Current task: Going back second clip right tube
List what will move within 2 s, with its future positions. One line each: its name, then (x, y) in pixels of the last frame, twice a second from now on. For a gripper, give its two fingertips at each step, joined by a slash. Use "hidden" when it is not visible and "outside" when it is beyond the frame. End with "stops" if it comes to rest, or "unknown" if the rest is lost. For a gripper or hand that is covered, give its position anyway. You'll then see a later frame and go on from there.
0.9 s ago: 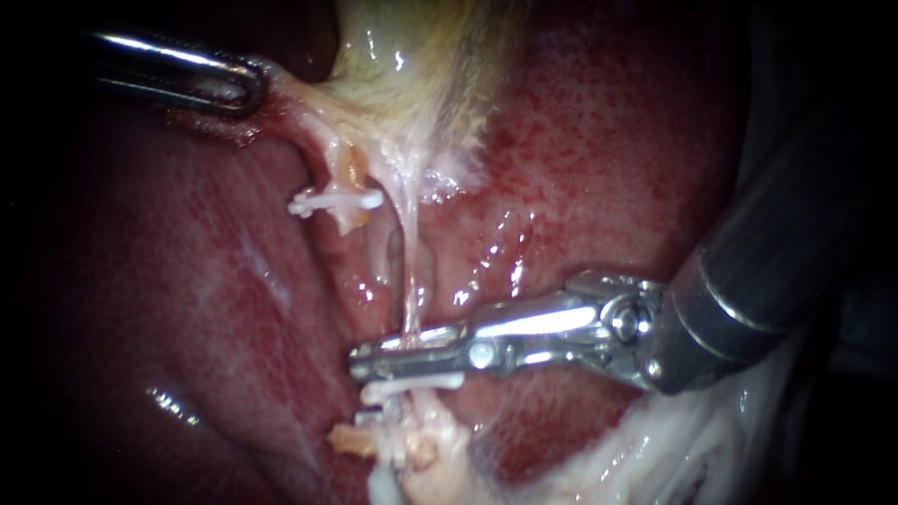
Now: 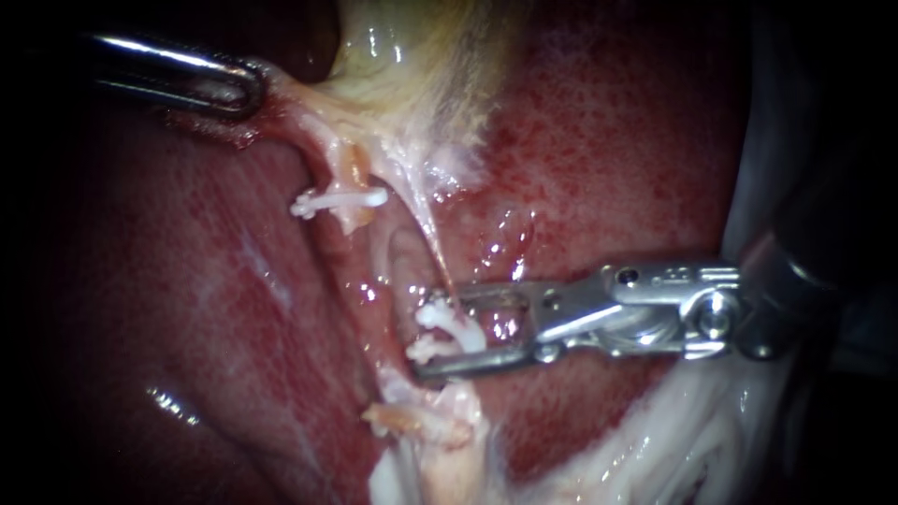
white surgical clip: (452, 323) (444, 323) (436, 324) (420, 325) (421, 327)
white surgical clip: (439, 348) (434, 350) (428, 352) (418, 359) (418, 358)
thin pink tissue tube: (443, 278) (439, 278) (435, 278) (424, 282) (422, 282)
right gripper: (422, 296)/(414, 370) (414, 294)/(408, 373) (406, 292)/(403, 376) (379, 296)/(361, 375) (449, 268)/(448, 353)

